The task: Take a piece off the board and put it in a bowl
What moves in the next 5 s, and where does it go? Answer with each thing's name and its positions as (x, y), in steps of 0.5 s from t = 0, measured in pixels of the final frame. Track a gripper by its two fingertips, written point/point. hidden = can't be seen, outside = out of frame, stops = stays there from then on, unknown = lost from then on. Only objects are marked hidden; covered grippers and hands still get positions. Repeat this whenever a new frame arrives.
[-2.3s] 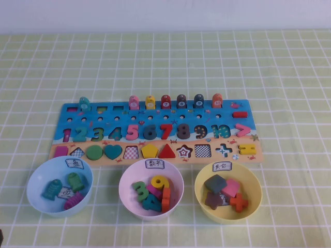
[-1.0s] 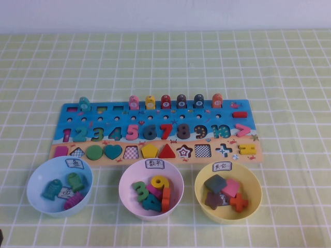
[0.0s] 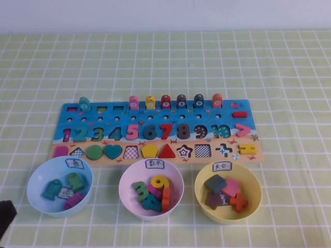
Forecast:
pink number 5 piece: (132, 132) (132, 132) (132, 132) (132, 132) (132, 132) (132, 132) (132, 132) (132, 132) (132, 132) (126, 132) (124, 132)
blue and tan puzzle board: (156, 133) (156, 133) (156, 133) (156, 133) (156, 133) (156, 133) (156, 133) (156, 133) (155, 132) (150, 133) (148, 133)
robot's left gripper: (7, 210)/(7, 210) outside (57, 113)/(57, 113) (106, 116)/(106, 116) (132, 129)/(132, 129) (124, 128)/(136, 133) (123, 130)/(142, 136) (124, 129)/(138, 134) (125, 129)/(137, 133) (129, 131)/(131, 132) (119, 122)/(127, 125)

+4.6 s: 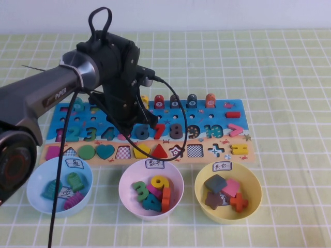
pink number 5 piece: (124, 132) (124, 132) (124, 132) (124, 132) (124, 132) (124, 132) (123, 131) (120, 124) (131, 117) (158, 166) (157, 178)
robot's left gripper: (126, 130)/(127, 131) (118, 122)/(132, 127) (116, 128)/(136, 135) (112, 126)/(129, 131) (114, 128)/(129, 132) (115, 132)/(130, 136) (119, 133)/(128, 135) (115, 121)/(124, 123) (128, 105)/(138, 109) (160, 163)/(170, 170) (152, 173)/(161, 181)

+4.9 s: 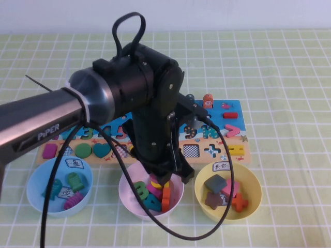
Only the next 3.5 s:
pink number 5 piece: (157, 177) (157, 181) (157, 184) (157, 188) stops
robot's left gripper: (154, 171)/(163, 179) (147, 180)/(156, 188) (144, 164)/(165, 181) (116, 128)/(116, 128) (26, 169)/(27, 169) outside outside outside

